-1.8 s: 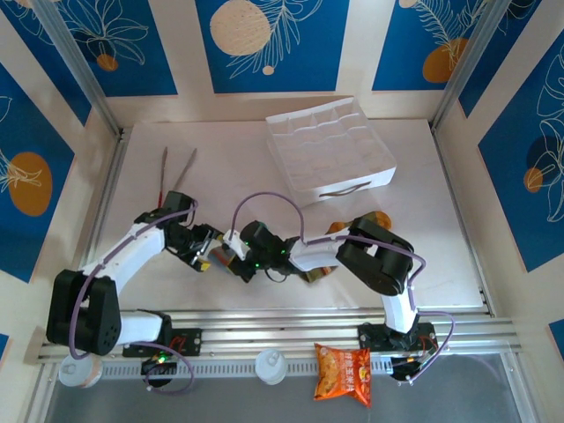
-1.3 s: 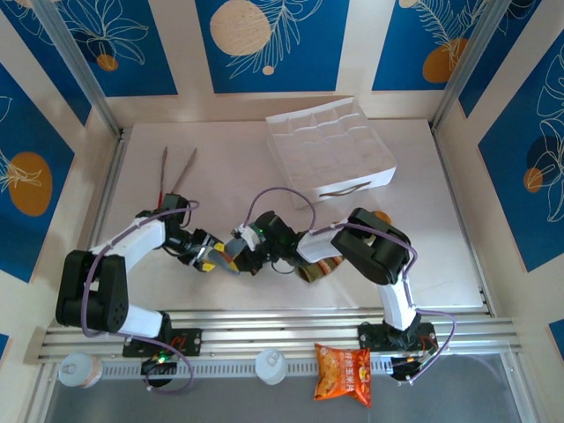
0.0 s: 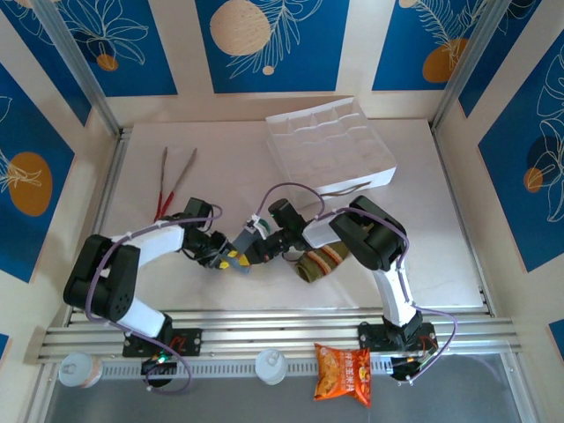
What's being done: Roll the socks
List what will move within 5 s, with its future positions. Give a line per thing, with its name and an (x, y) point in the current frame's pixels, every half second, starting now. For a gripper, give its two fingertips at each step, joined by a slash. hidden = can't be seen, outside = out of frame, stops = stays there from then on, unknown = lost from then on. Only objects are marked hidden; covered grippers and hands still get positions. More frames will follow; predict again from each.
robot's left gripper: (231, 263)/(235, 258) (228, 271)/(230, 268) (230, 275)/(232, 272) (230, 275)/(232, 272) (229, 275)/(232, 272) (220, 276)/(235, 259) (213, 257)/(226, 233) (210, 269)/(221, 255) (223, 269)/(234, 256) (231, 269)/(238, 261) (230, 270)/(237, 263)
robot's right gripper: (246, 264)/(246, 264) (239, 273)/(242, 270) (253, 273)/(260, 255) (237, 280)/(242, 261) (240, 272)/(240, 270) (242, 273)/(243, 271) (240, 271)/(241, 269) (239, 270)/(240, 268) (240, 268)/(241, 267) (242, 266)/(243, 265) (253, 273)/(261, 263)

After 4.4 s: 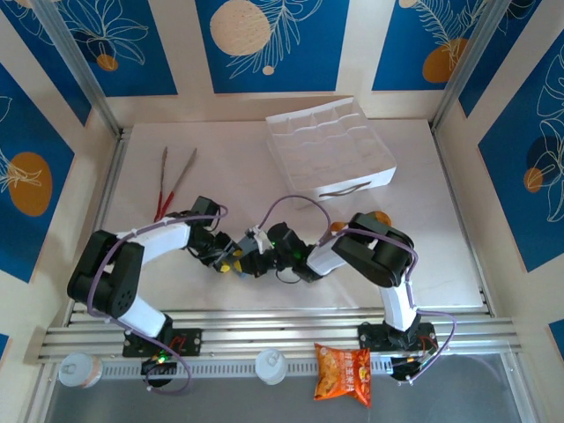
robot's left gripper: (231, 268)/(239, 259) (230, 270)/(237, 263) (230, 269)/(238, 264) (231, 267)/(238, 263) (233, 265)/(239, 260) (224, 263)/(241, 248) (220, 249)/(236, 234) (221, 257)/(234, 246) (230, 259)/(244, 249) (233, 258)/(235, 257) (227, 267)/(230, 265)
robot's right gripper: (242, 266)/(243, 265) (244, 272)/(252, 264) (251, 282)/(259, 264) (240, 272)/(246, 258) (247, 268)/(248, 267) (248, 269)/(249, 268) (245, 268)/(246, 266) (244, 266)/(245, 266) (245, 265)/(246, 264) (239, 268)/(242, 266) (253, 286)/(262, 271)

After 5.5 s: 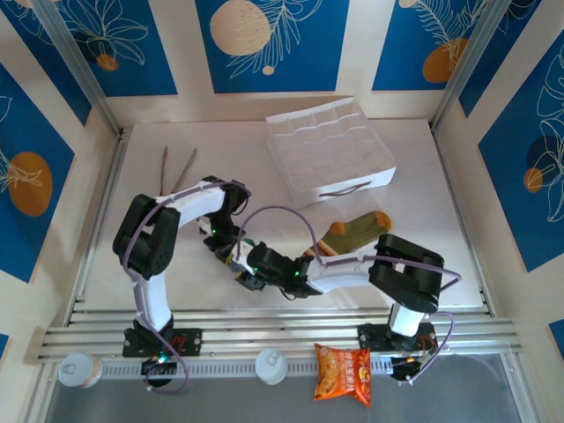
blue sock with green toe: (241, 257) (241, 257) (241, 257) (239, 257) (238, 255) (239, 255) (241, 255) (239, 251) (236, 250) stops
robot's left gripper: (229, 266)/(232, 264) (230, 266)/(233, 265) (229, 266)/(235, 261) (217, 260)/(237, 240) (219, 262)/(232, 248) (228, 263)/(240, 251) (231, 263)/(239, 256) (232, 258)/(239, 252) (231, 258)/(241, 250) (218, 254)/(235, 233) (217, 250)/(230, 230)
robot's right gripper: (241, 273)/(250, 257) (236, 269)/(244, 259) (242, 267)/(244, 265) (245, 267)/(247, 266) (244, 265)/(246, 264) (244, 262)/(246, 262) (252, 276)/(262, 265) (244, 266)/(253, 249) (240, 256)/(243, 252) (241, 253)/(241, 252) (241, 250)/(242, 250)

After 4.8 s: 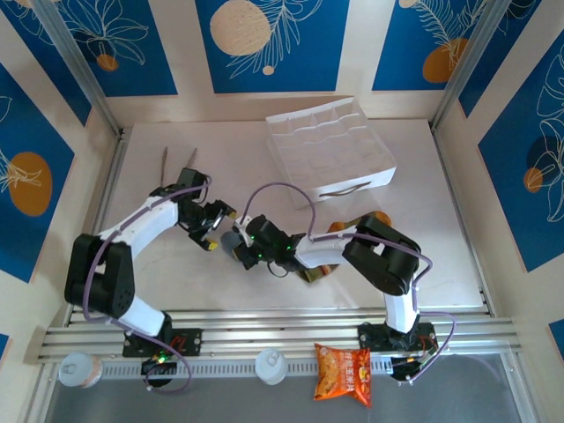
blue sock with green toe: (235, 246) (236, 246) (239, 245) (246, 236) (253, 216) (255, 205) (256, 201) (256, 197) (258, 196) (276, 189) (299, 181)
robot's left gripper: (217, 242)/(232, 220) (222, 255)/(234, 235) (232, 252)/(239, 241) (245, 243)/(247, 239) (251, 211)/(252, 205) (254, 199)/(255, 193) (256, 198)/(256, 192) (256, 198)/(256, 193) (256, 198)/(256, 193) (253, 205)/(256, 184) (219, 204)/(234, 178)
robot's right gripper: (240, 252)/(241, 251) (242, 248)/(243, 248) (243, 248)/(243, 248) (254, 244)/(263, 241) (279, 204)/(300, 221) (250, 203)/(262, 231) (252, 188)/(259, 207) (250, 193)/(261, 206) (251, 200)/(261, 205) (257, 197)/(265, 199) (316, 174)/(324, 175)

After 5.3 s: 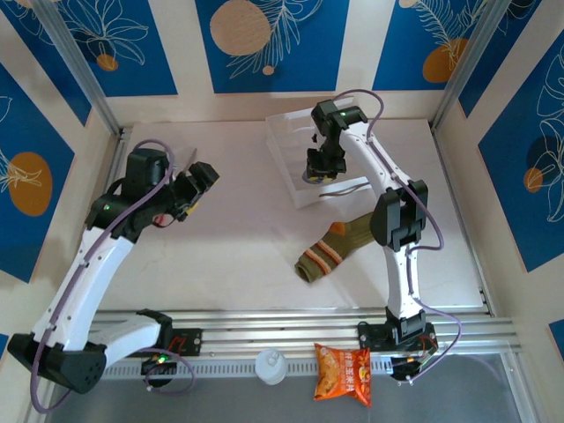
olive sock with orange stripes: (342, 244) (342, 244) (342, 244) (342, 244) (342, 244) (342, 244) (342, 244) (342, 244) (331, 242) (270, 251) (257, 236)
robot's left gripper: (198, 200)/(217, 178) (193, 206)/(213, 185) (194, 206)/(214, 186) (194, 206)/(213, 186) (191, 202)/(210, 181) (189, 203)/(208, 182) (192, 205)/(210, 185) (253, 241)/(267, 233) (300, 248)/(314, 251) (238, 270)/(250, 269) (219, 278)/(232, 273)
robot's right gripper: (313, 179)/(321, 179) (307, 184)/(314, 184) (306, 187)/(313, 187) (302, 188)/(318, 189) (309, 172)/(319, 172) (306, 184)/(308, 184) (320, 172)/(330, 174) (337, 235)/(348, 243) (322, 236)/(332, 245) (266, 242)/(277, 249) (218, 225)/(231, 230)

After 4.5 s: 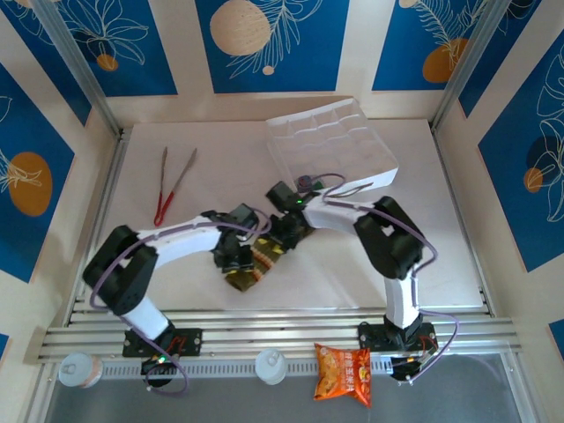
olive sock with orange stripes: (270, 251) (257, 236) (245, 222) (240, 216) (240, 216) (241, 217) (242, 217) (242, 215) stops
robot's left gripper: (237, 271)/(249, 270) (220, 278)/(233, 273) (229, 245)/(240, 236) (212, 248)/(221, 236) (199, 255)/(208, 240) (197, 255)/(206, 239) (201, 262)/(209, 247) (218, 252)/(223, 243) (222, 247)/(230, 235) (222, 248)/(230, 238) (225, 245)/(229, 240)
robot's right gripper: (264, 242)/(275, 249) (219, 225)/(231, 230) (239, 191)/(256, 191) (244, 270)/(246, 238) (234, 260)/(235, 243) (238, 257)/(238, 256) (243, 252)/(243, 252) (244, 245)/(244, 245) (245, 239)/(245, 239) (245, 238)/(245, 238) (245, 248)/(253, 239)

